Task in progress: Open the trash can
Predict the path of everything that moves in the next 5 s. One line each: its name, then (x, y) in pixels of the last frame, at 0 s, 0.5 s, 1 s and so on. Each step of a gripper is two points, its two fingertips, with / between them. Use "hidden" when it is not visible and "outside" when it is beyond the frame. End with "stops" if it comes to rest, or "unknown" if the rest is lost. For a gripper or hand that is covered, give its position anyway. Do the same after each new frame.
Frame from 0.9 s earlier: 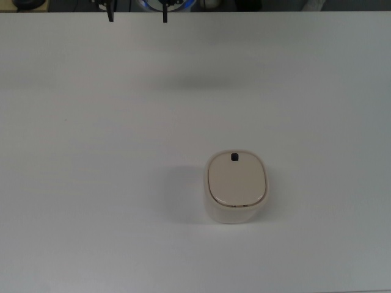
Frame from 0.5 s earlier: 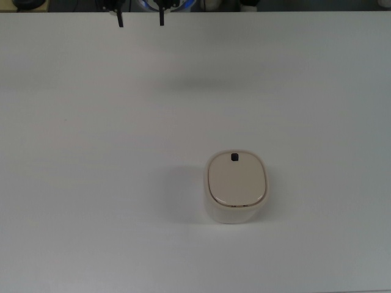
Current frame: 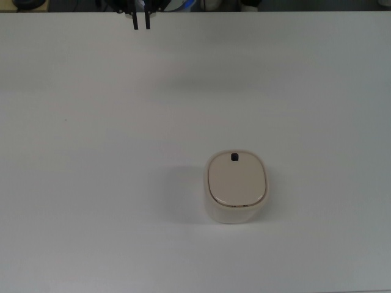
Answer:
beige trash can lid: (237, 179) (237, 179) (237, 179) (237, 179) (237, 179) (237, 179) (238, 182) (243, 190) stops
gripper: (135, 26)/(148, 25) (142, 27)/(142, 27) (167, 72)/(168, 72) (204, 125)/(204, 125) (228, 154)/(228, 154) (240, 167)/(240, 167) (241, 166)/(242, 166) (229, 105)/(230, 105) (178, 23)/(178, 23) (159, 13)/(168, 11) (142, 16)/(177, 11)

